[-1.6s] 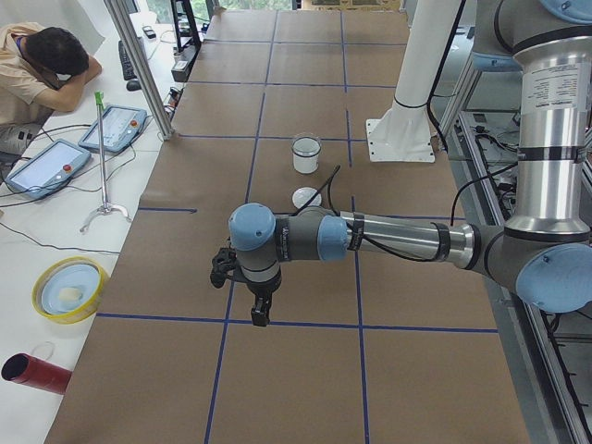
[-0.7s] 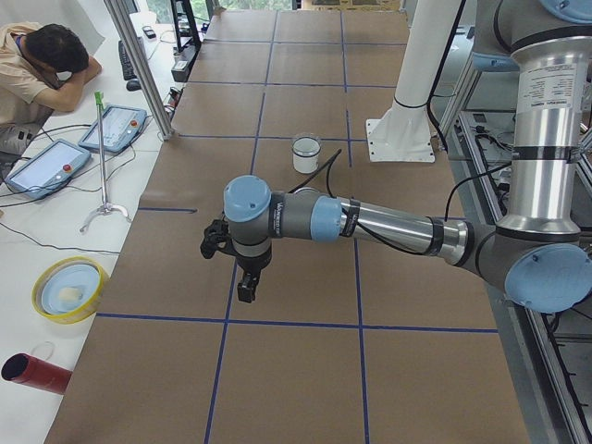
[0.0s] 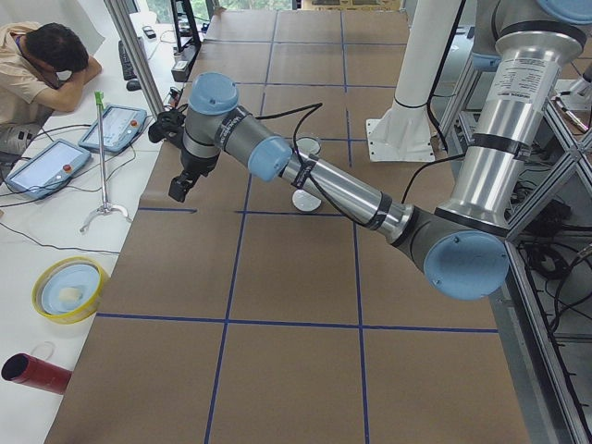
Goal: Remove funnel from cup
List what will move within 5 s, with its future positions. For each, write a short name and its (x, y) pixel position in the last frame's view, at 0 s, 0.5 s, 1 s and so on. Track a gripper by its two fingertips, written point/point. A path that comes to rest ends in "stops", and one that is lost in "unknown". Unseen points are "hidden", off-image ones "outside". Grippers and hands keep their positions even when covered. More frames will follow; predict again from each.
clear glass funnel: (306, 144) (306, 144) (306, 144) (306, 144) (306, 144) (306, 144) (306, 144) (306, 143) (292, 116) (270, 102) (250, 127)
black robot gripper: (174, 200)/(178, 197) (215, 171)/(218, 168) (256, 143)/(258, 139) (288, 127)/(288, 124) (302, 134)/(302, 130) (304, 134)/(304, 131) (305, 134)/(305, 131) (305, 133)/(305, 131) (290, 105)/(291, 103) (265, 90)/(268, 88) (244, 115)/(246, 114)

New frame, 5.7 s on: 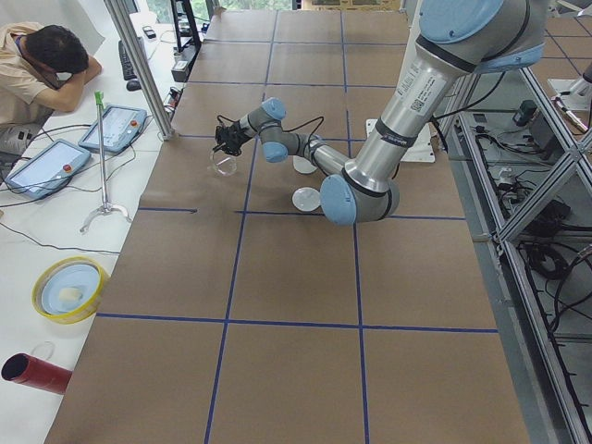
black robot gripper: (215, 151)/(217, 153) (218, 150)/(223, 152) (221, 149)/(228, 151) (230, 149)/(237, 150) (248, 151)/(252, 150) (266, 160)/(267, 156) (283, 181)/(284, 176) (300, 201)/(301, 197) (302, 201)/(303, 197) (303, 199)/(304, 196) (304, 193)/(304, 190)

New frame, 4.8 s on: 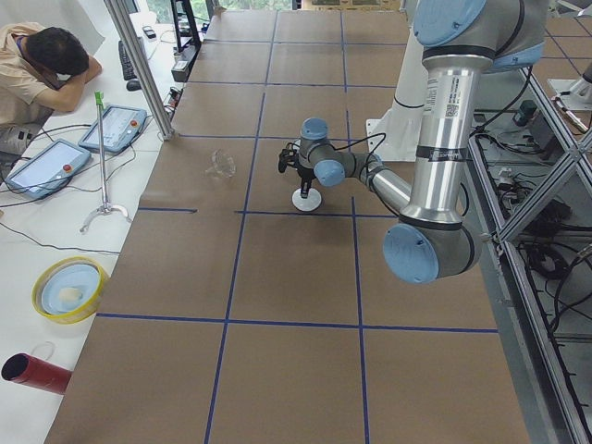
white round lid: (306, 199) (306, 182) (302, 140) (301, 130) (301, 136) (302, 141) (305, 142) stops
black robot gripper: (303, 198)/(304, 195) (304, 181)/(304, 178) (300, 138)/(301, 135) (299, 128)/(300, 125) (299, 134)/(300, 132) (301, 139)/(301, 137) (303, 141)/(303, 139) (304, 142)/(304, 139) (306, 143)/(306, 140) (306, 144)/(306, 141) (300, 141)/(301, 136)

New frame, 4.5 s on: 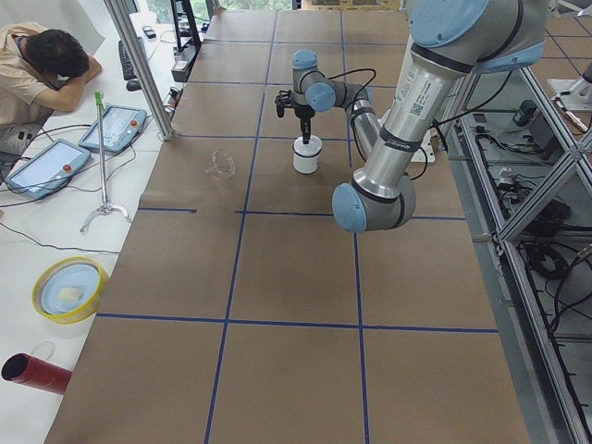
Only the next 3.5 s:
black robot gripper: (306, 144)/(306, 141) (300, 140)/(300, 136) (279, 166)/(281, 162) (246, 217)/(250, 214) (236, 282)/(241, 279) (250, 357)/(253, 353) (249, 355)/(252, 351) (247, 352)/(251, 349)

